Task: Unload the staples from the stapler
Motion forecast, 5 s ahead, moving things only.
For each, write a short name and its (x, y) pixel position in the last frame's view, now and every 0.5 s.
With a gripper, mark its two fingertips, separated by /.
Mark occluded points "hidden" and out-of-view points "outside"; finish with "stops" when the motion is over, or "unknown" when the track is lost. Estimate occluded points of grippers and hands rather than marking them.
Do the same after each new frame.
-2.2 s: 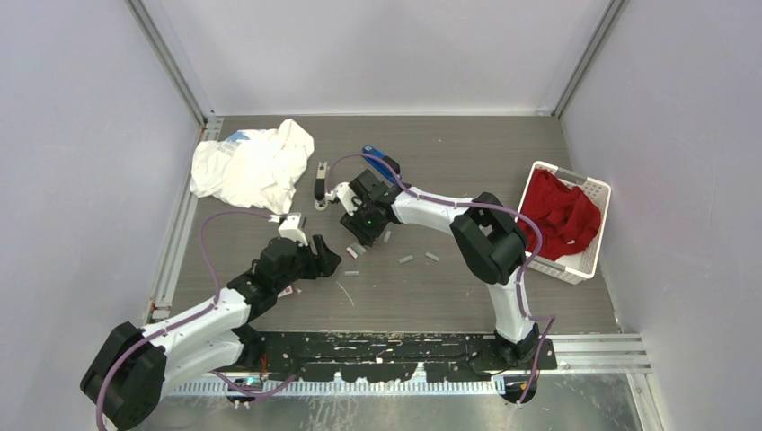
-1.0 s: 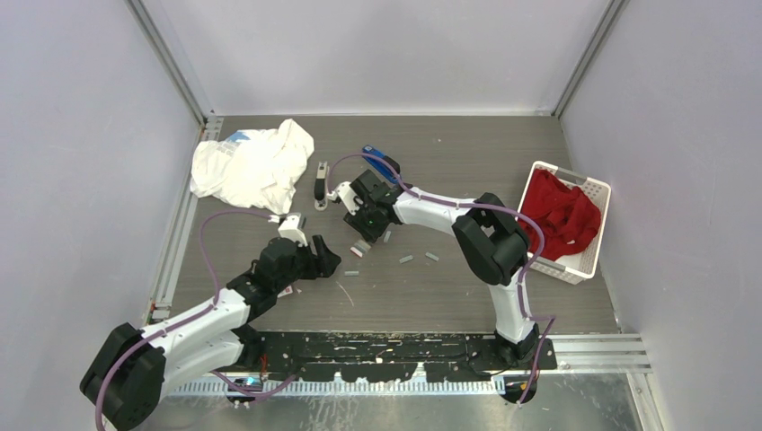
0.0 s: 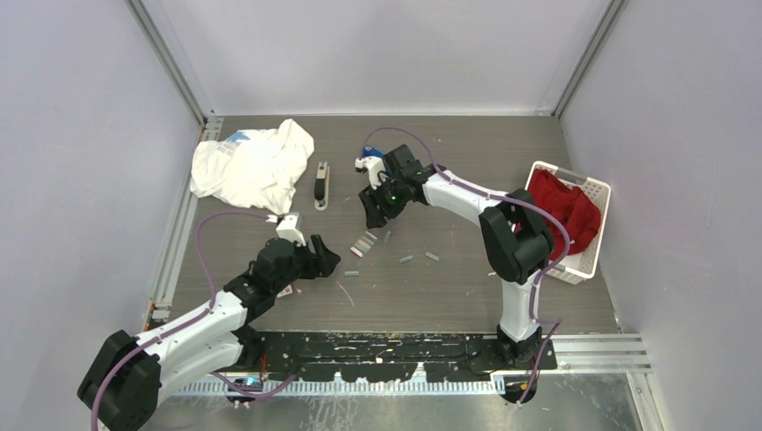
robot's right gripper: (367, 227)/(378, 216) (364, 239)/(374, 230) (364, 241)/(374, 233) (360, 251)/(369, 243) (357, 255)/(367, 246) (354, 251)/(366, 240) stops

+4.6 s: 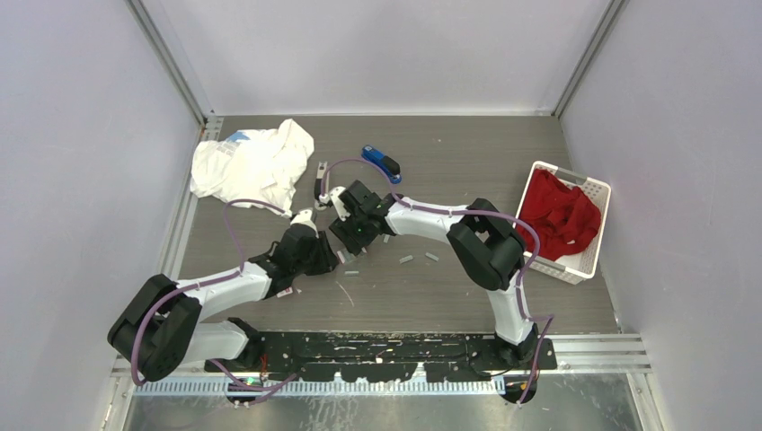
robot's left gripper: (328, 261)/(337, 260) (328, 261)/(337, 260) (328, 261)/(337, 260) (328, 261)/(337, 260) (327, 262)/(337, 260) (327, 262)/(337, 261) (327, 263)/(336, 261) (324, 264)/(334, 262) (321, 252)/(339, 254) (321, 256)/(341, 260) (311, 261)/(332, 262)
robot's right gripper: (351, 250)/(364, 235) (350, 251)/(363, 236) (351, 251)/(363, 236) (351, 251)/(364, 236) (352, 252)/(365, 237) (351, 254)/(364, 238) (353, 252)/(365, 238) (355, 247)/(368, 232) (375, 230)/(382, 212) (388, 273)/(378, 244) (379, 295)/(367, 270)

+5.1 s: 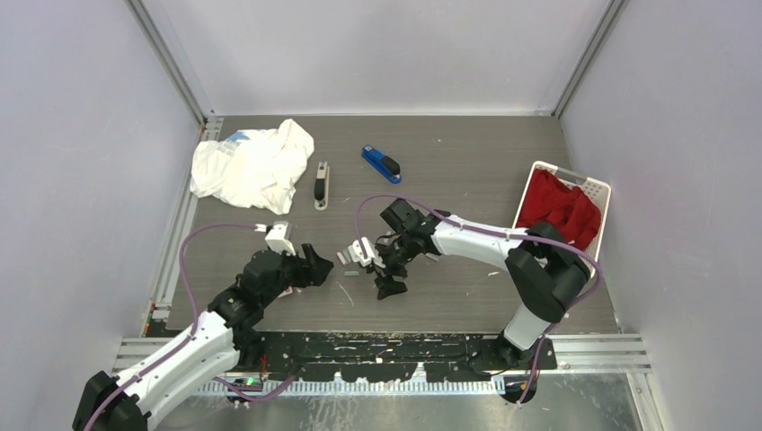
robot's left gripper: (310, 261)/(331, 262) (309, 263)/(330, 264) (308, 263)/(330, 264) (307, 262)/(327, 262) (299, 263)/(315, 262) stops
robot's right gripper: (378, 297)/(368, 273) (375, 291)/(367, 267) (373, 292)/(367, 268) (365, 286)/(361, 265) (358, 283)/(356, 268) (355, 277)/(354, 271) (376, 274)/(376, 269) (391, 275)/(390, 269) (391, 279)/(390, 266) (382, 278)/(381, 263) (382, 277)/(382, 266)

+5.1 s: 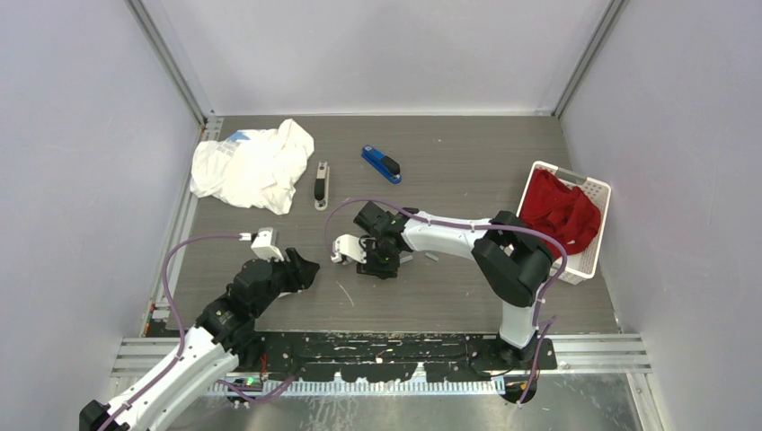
robot's right gripper: (383, 277)/(383, 266) (383, 275)/(383, 271) (374, 273)/(375, 268) (359, 270)/(360, 266) (349, 253)/(352, 250) stops

